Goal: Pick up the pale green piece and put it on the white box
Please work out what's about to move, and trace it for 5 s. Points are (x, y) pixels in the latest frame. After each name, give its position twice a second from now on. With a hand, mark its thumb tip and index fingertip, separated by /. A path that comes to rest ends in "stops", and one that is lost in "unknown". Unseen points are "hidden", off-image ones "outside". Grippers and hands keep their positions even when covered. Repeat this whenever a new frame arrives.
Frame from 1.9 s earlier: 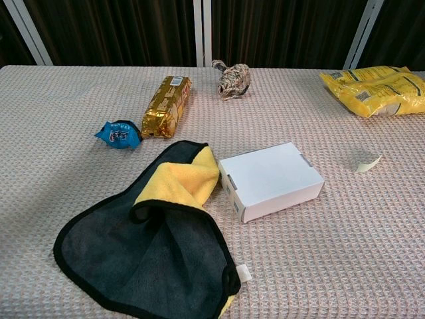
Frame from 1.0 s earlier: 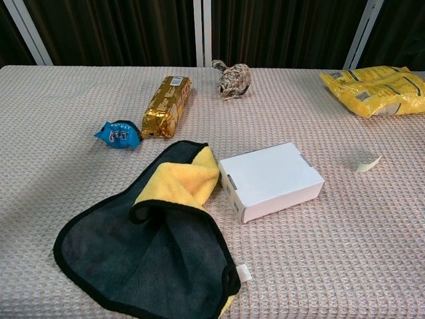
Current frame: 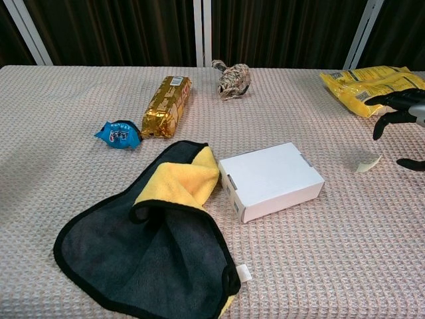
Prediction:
pale green paper strip: (368, 164) (368, 164) (368, 164) (368, 165) (370, 160) (363, 146) (338, 132) (300, 142) (272, 152) (265, 158) (270, 160)
right robot hand: (398, 161)/(375, 139) (384, 165)/(368, 152) (382, 165)/(372, 157) (379, 165)/(374, 159) (378, 162)/(376, 157) (371, 148)/(370, 143) (346, 134)/(346, 129) (308, 143)/(307, 138) (278, 153)/(277, 148) (271, 160)/(271, 155) (279, 161)/(273, 152)

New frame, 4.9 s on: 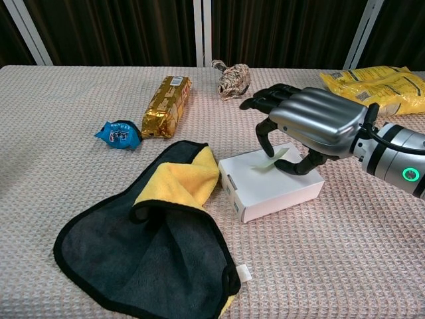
left robot hand: outside outside outside (66, 140)/(119, 79) (139, 157)/(193, 108) (199, 174)/(250, 143) (208, 179)/(255, 159) (208, 182)/(255, 161) (212, 188)/(259, 169) (211, 193)/(257, 177) (213, 193)/(260, 178)
right robot hand: (276, 163)/(272, 156) (294, 151)/(280, 135) outside outside outside outside outside outside outside outside outside

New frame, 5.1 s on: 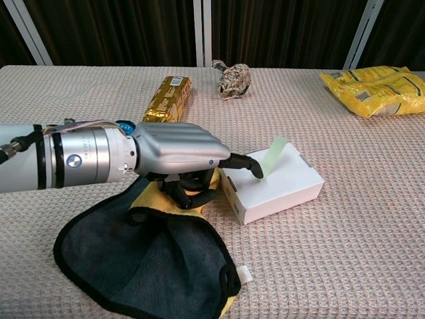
left robot hand: (214, 193)/(261, 177) (216, 195)/(263, 180) (221, 190)/(266, 175) (221, 190)/(266, 176) (221, 185)/(264, 170) (222, 184)/(265, 169) (219, 185)/(264, 171) (215, 194)/(262, 181) (216, 195)/(262, 182) (215, 192)/(261, 180) (216, 189)/(260, 177)

